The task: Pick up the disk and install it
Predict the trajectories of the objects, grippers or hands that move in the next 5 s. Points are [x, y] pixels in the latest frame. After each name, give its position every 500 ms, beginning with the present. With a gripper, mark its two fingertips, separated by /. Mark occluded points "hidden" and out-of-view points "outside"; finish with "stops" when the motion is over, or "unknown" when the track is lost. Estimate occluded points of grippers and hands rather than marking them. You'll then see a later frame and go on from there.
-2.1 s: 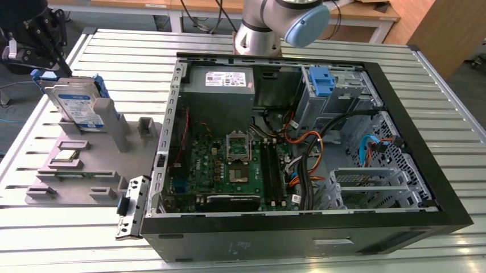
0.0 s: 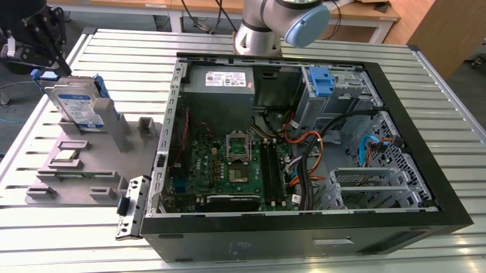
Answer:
gripper: [64, 84]/[64, 84] [66, 80]/[61, 88] [67, 76]/[59, 91] [68, 73]/[57, 93] [70, 76]/[59, 96] [72, 79]/[61, 99] [75, 83]/[64, 103] [76, 86]/[66, 105] [77, 87]/[67, 107] stops

